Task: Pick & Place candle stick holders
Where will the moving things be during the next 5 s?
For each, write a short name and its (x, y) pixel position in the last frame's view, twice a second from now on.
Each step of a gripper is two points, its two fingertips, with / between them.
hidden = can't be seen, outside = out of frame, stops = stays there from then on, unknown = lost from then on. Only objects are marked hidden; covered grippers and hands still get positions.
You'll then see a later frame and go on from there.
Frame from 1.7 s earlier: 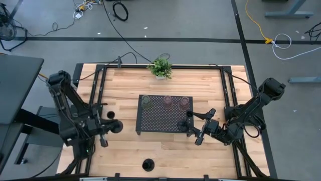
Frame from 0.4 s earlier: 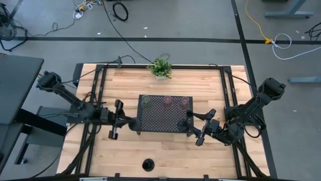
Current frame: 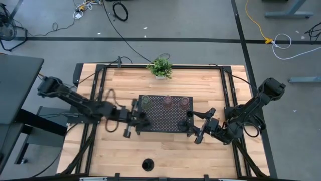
black candlestick holder: (144, 120) (156, 120) (166, 121) stops
robot's left gripper: (149, 121)/(149, 121) (160, 119)/(160, 119) (170, 121)/(170, 121) (170, 121)/(170, 122) (170, 121)/(170, 122) (171, 119)/(170, 121) (171, 118)/(170, 121) (171, 117)/(170, 124) (169, 117)/(167, 125) (157, 123)/(154, 130) (136, 149)/(130, 156)

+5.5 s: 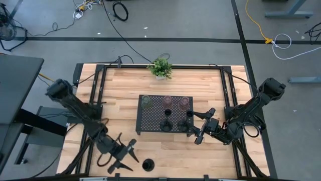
black candlestick holder: (148, 165) (148, 165) (148, 165) (148, 165) (148, 165) (151, 169) (147, 164) (141, 148) (146, 131) (145, 123) (143, 121)
robot's left gripper: (138, 163)/(133, 171) (146, 159)/(143, 167) (150, 156)/(148, 164) (150, 160)/(148, 168) (149, 165)/(148, 167) (156, 170)/(156, 170) (152, 166)/(152, 166) (144, 150)/(144, 150) (150, 130)/(150, 130) (148, 120)/(148, 120) (147, 117)/(147, 117)

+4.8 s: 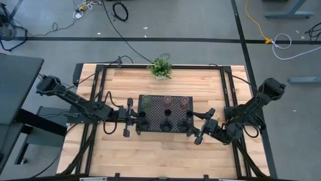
robot's left gripper: (147, 118)/(147, 118) (147, 117)/(147, 117) (147, 118)/(147, 119) (147, 116)/(147, 118) (147, 116)/(147, 118) (147, 113)/(147, 118) (145, 109)/(145, 117) (139, 105)/(138, 114) (134, 104)/(133, 112) (126, 95)/(127, 101) (126, 87)/(128, 92)
robot's right gripper: (186, 122)/(191, 112) (186, 122)/(191, 112) (186, 122)/(191, 112) (186, 122)/(191, 113) (186, 122)/(191, 112) (186, 122)/(191, 112) (186, 122)/(191, 112) (186, 122)/(191, 112) (187, 120)/(193, 111) (198, 116)/(202, 106) (200, 105)/(203, 96)

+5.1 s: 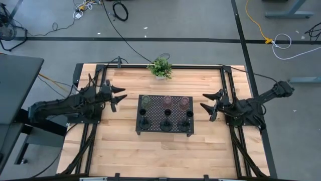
robot's left gripper: (126, 90)/(127, 95) (128, 99)/(128, 103) (128, 100)/(128, 105) (128, 100)/(128, 105) (125, 99)/(125, 104) stops
robot's right gripper: (200, 103)/(203, 95) (198, 104)/(201, 97) (198, 104)/(201, 96) (198, 104)/(201, 96) (198, 103)/(201, 95) (202, 94)/(206, 88) stops

